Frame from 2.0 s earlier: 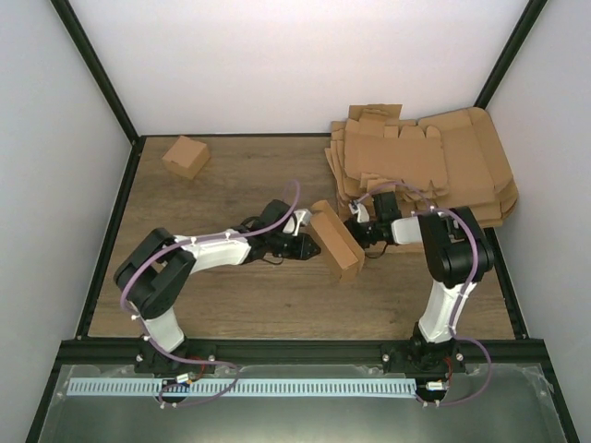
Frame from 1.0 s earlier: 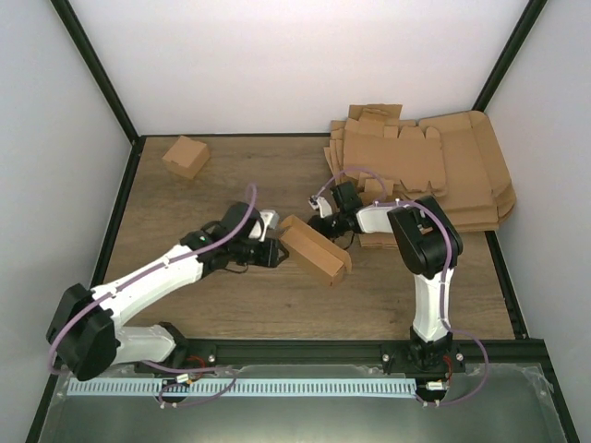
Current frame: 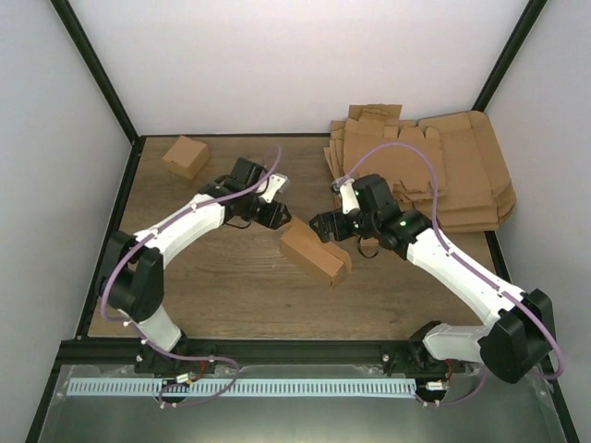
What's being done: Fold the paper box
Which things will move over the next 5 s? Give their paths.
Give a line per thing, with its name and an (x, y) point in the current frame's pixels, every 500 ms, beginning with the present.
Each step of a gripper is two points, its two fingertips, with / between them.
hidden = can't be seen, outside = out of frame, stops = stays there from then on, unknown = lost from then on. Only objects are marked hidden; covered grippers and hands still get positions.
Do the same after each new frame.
long brown cardboard box: (315, 250) (314, 247) (314, 243) (316, 239) (318, 235) (319, 232) (319, 232) (312, 235) stops
robot's left gripper: (278, 213)/(290, 218) (288, 221)/(291, 222) (283, 224)/(284, 224) (282, 226)/(282, 226) (281, 226)/(283, 226) (278, 225)/(285, 226) (280, 223)/(287, 224) (280, 225)/(286, 226) (270, 223)/(278, 223) (275, 222)/(278, 223) (279, 225)/(279, 225)
robot's right gripper: (310, 224)/(340, 213) (317, 253)/(348, 243) (322, 266)/(354, 259) (326, 265)/(357, 263) (352, 231)/(371, 237) (351, 217)/(364, 223) (345, 220)/(357, 225) (333, 230)/(345, 233) (335, 236)/(348, 238) stops

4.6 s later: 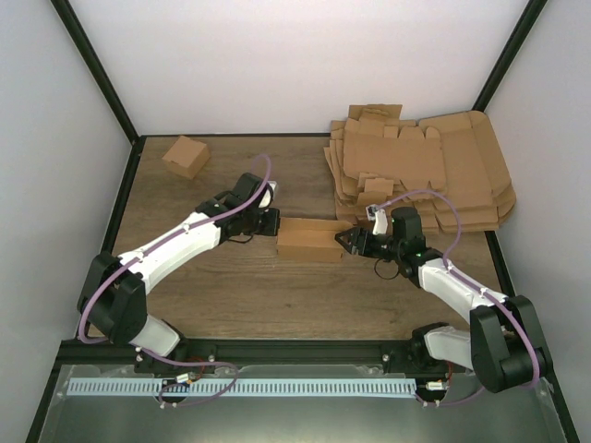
robot's right gripper: (336, 237)/(349, 239) (333, 239)/(346, 241) (333, 239)/(347, 241) (342, 230)/(358, 230) (340, 229)/(362, 225) (343, 227)/(361, 224) (340, 229)/(349, 227) (339, 230)/(348, 229) (343, 231)/(347, 231) (345, 233)/(347, 233) (346, 236)/(348, 236)

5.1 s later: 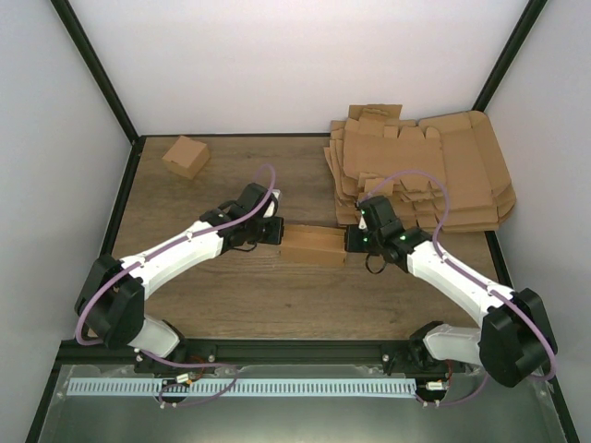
robot's left gripper: (281, 231)/(282, 231) (280, 232)/(281, 232) (279, 237)/(280, 237) (279, 238)/(279, 238) (278, 238)/(279, 238) (278, 238)/(279, 239) (278, 239)/(279, 239) (278, 239)/(279, 239) (279, 239)/(279, 239) (271, 239)/(283, 241) (265, 219)/(284, 220)
robot's right gripper: (346, 236)/(347, 236) (345, 240)/(346, 240) (345, 242)/(345, 242) (341, 249)/(347, 250) (342, 251)/(348, 251) (339, 244)/(347, 244) (345, 246)/(345, 246) (345, 247)/(346, 247) (344, 249)/(344, 249) (339, 257)/(351, 257) (334, 236)/(351, 237)

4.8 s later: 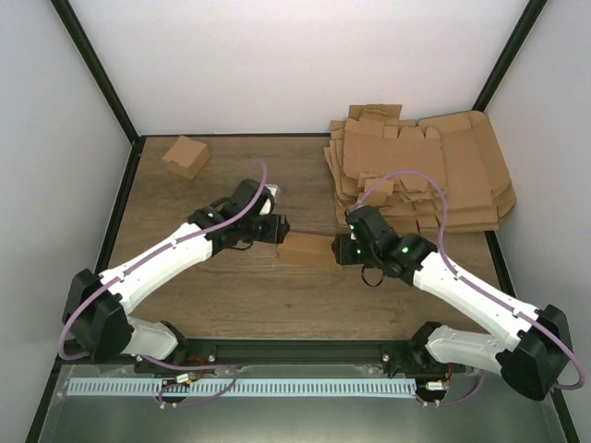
robot's left gripper: (270, 225)/(288, 228) (274, 217)/(274, 217) (285, 226)/(286, 225) (284, 242)/(284, 242) (286, 232)/(286, 232) (286, 249)/(286, 249) (287, 257)/(287, 257) (287, 256)/(287, 256) (285, 251)/(285, 251) (284, 240)/(289, 240) (295, 227)/(319, 248)
robot's right gripper: (333, 245)/(348, 244) (350, 229)/(350, 229) (340, 234)/(340, 234) (338, 247)/(338, 247) (337, 237)/(337, 237) (332, 246)/(332, 246) (331, 244)/(331, 244) (331, 243)/(331, 243) (330, 241)/(330, 241) (331, 240)/(331, 240) (337, 227)/(337, 227)

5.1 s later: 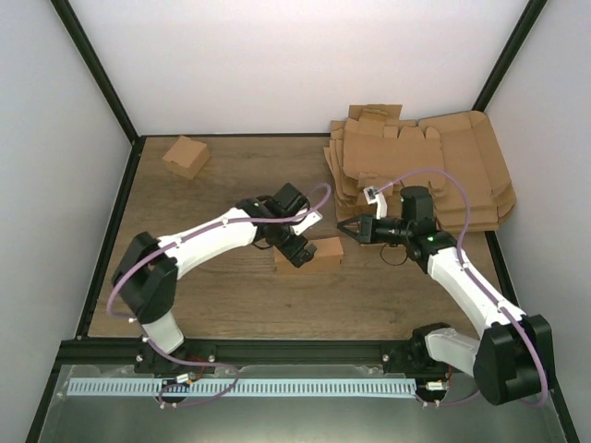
long brown cardboard box: (308, 256) (306, 251) (261, 221) (234, 224) (207, 227) (180, 229) (154, 222) (144, 219) (139, 219) (134, 219) (136, 215)
robot's left gripper: (289, 235)/(311, 258) (287, 244)/(300, 262) (251, 220)/(266, 231) (175, 213)/(205, 227) (220, 217)/(233, 218) (197, 227)/(198, 227) (163, 224)/(167, 221) (154, 223)/(159, 219) (181, 206)/(198, 195) (161, 227)/(185, 206) (137, 251)/(141, 229)
robot's right gripper: (339, 225)/(339, 225) (340, 226)/(341, 226) (340, 227)/(340, 227) (339, 227)/(340, 227) (339, 228)/(340, 228) (339, 228)/(339, 228) (339, 230)/(340, 230) (340, 227)/(340, 227) (345, 208)/(355, 210) (346, 188)/(362, 190) (336, 170)/(353, 170)

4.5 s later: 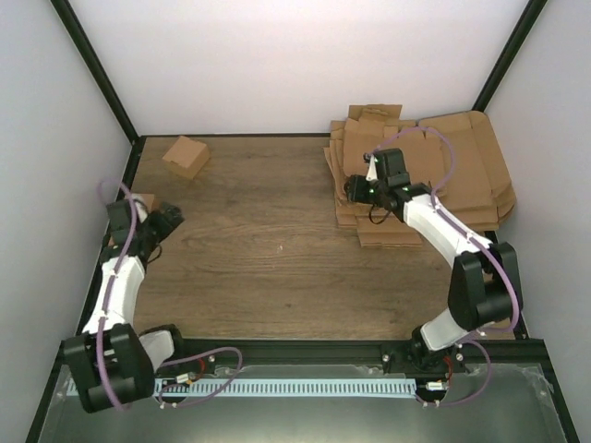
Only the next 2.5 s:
long brown cardboard box: (134, 219) (137, 214) (139, 210) (143, 200) stops
robot's left gripper: (157, 230)/(179, 208) (136, 251)/(140, 229) (126, 234)/(128, 219) (141, 216)/(148, 196) (157, 216)/(183, 201) (160, 232)/(188, 219)
robot's right gripper: (345, 187)/(361, 189) (336, 170)/(353, 170) (335, 179)/(352, 178) (340, 190)/(361, 189) (359, 216)/(392, 215) (363, 220)/(396, 218)

